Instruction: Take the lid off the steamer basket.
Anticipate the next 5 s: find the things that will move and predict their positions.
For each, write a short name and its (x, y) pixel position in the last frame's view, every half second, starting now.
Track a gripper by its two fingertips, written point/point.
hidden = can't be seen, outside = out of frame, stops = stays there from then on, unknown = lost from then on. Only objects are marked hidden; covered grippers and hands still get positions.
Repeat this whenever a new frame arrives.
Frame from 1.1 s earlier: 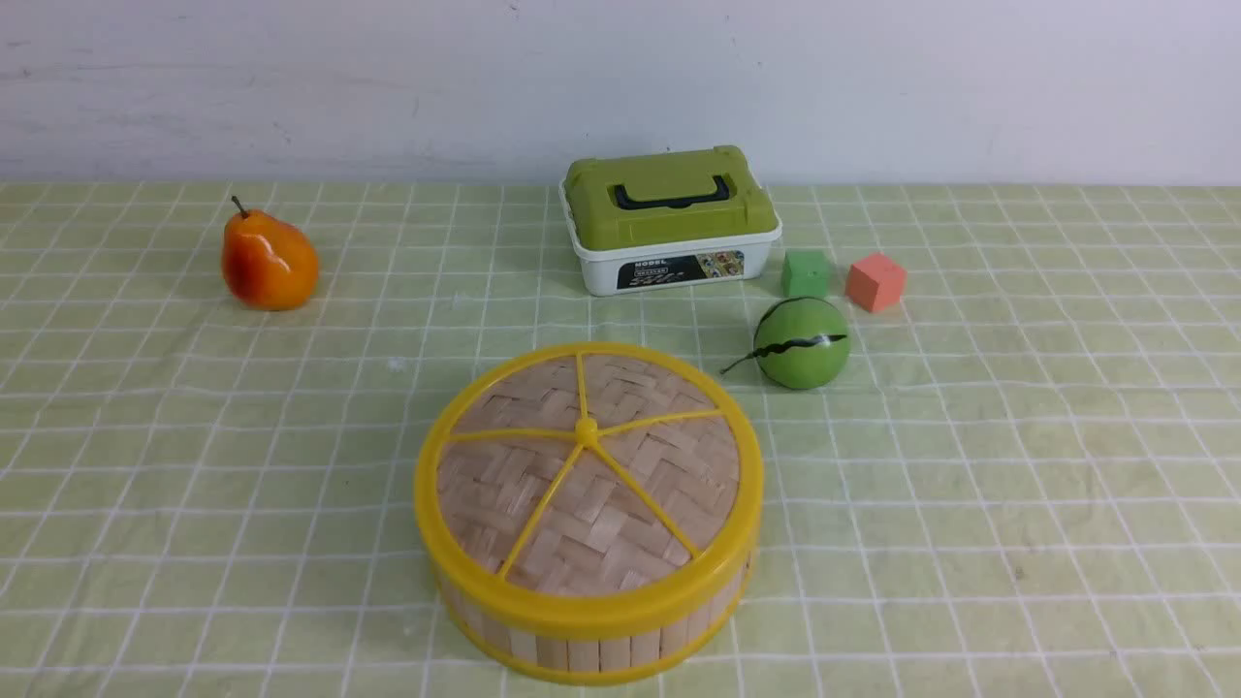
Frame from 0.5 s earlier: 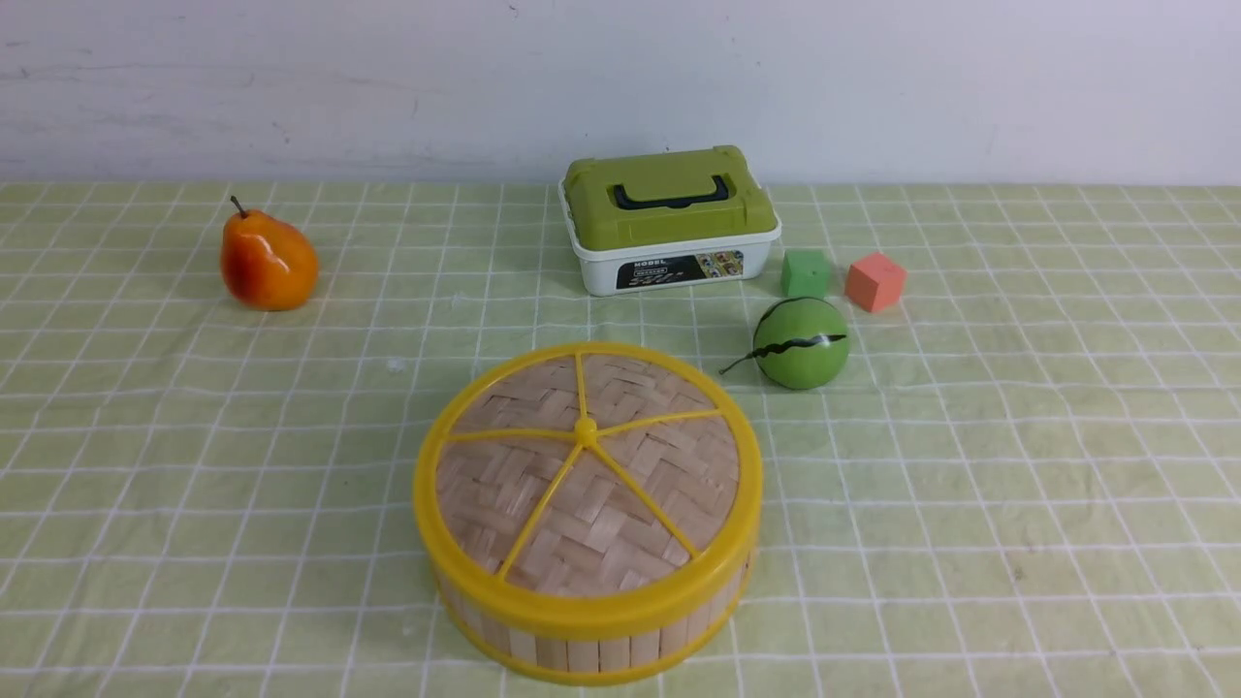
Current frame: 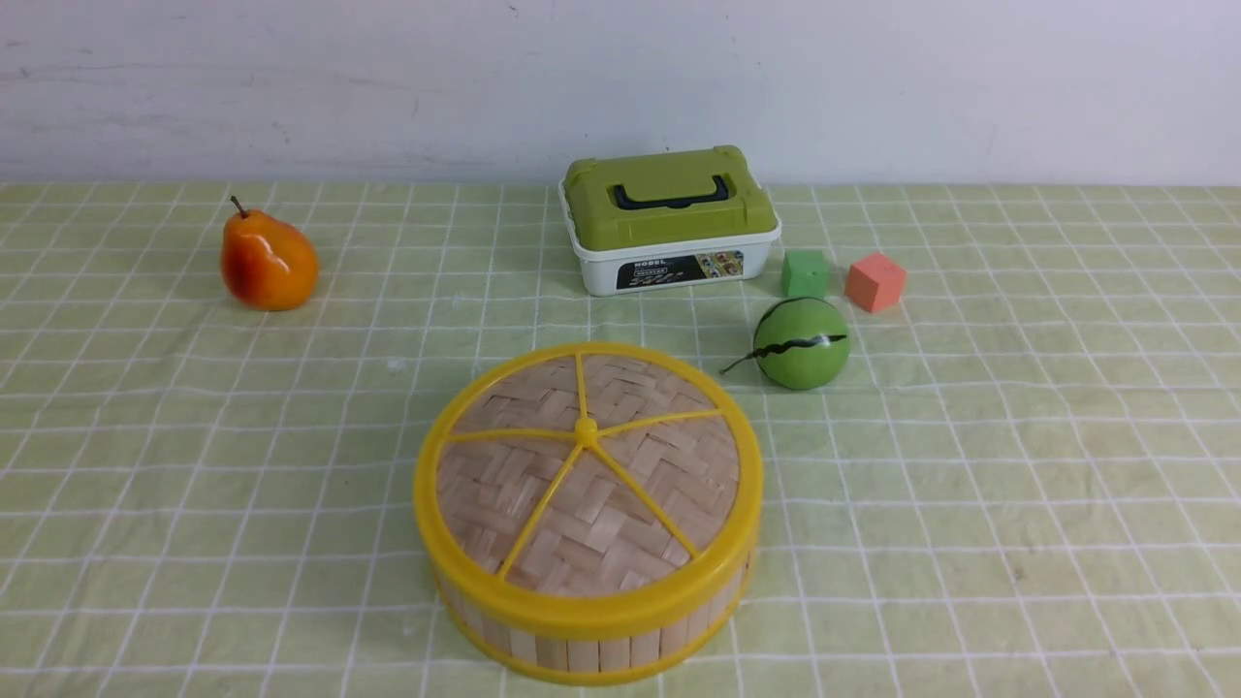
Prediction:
woven steamer lid with yellow rim: (589, 485) (589, 485) (589, 485) (589, 485) (589, 485) (589, 485) (589, 485) (589, 486) (589, 486) (733, 377) (882, 392)
robot's right gripper: outside outside outside outside outside outside (919, 363)/(922, 359) (616, 393)/(652, 358) (558, 448)/(595, 415) (645, 377)/(656, 367) (1002, 350)/(1017, 345)

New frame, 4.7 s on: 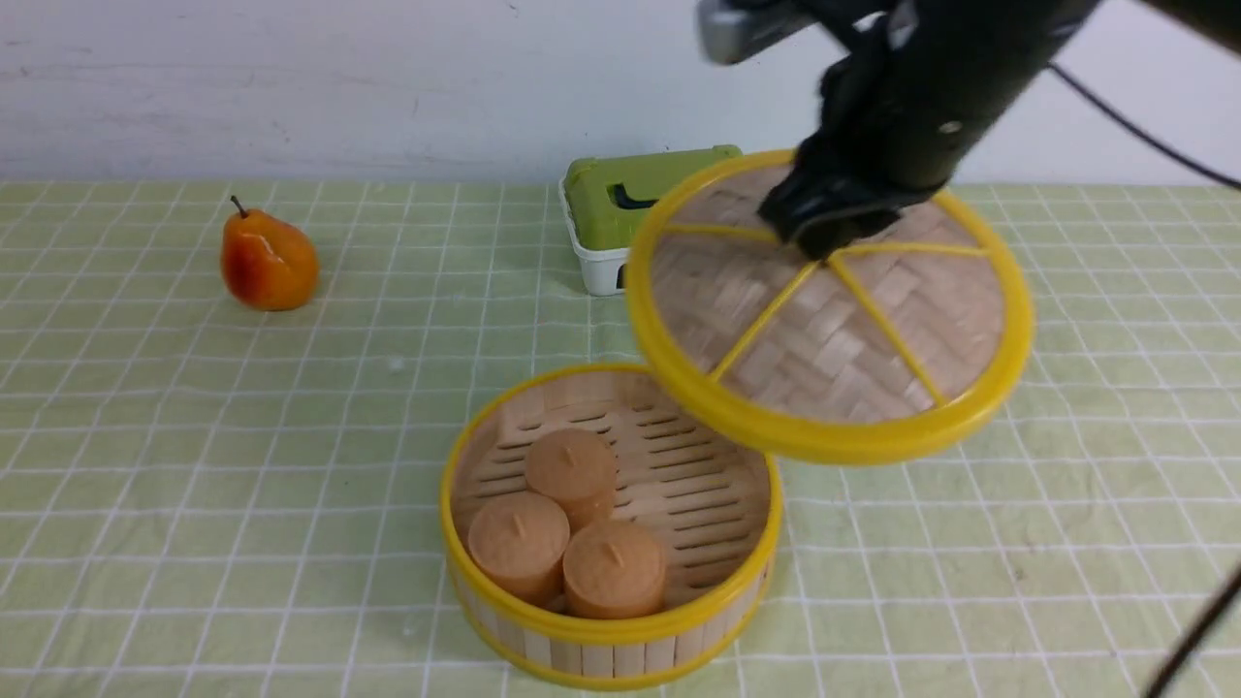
woven steamer lid with yellow rim: (828, 304) (918, 450) (948, 517) stops
robot's right gripper: (813, 241)/(826, 233) (976, 430)/(990, 426) (960, 396)/(1012, 381) outside outside outside outside outside stops

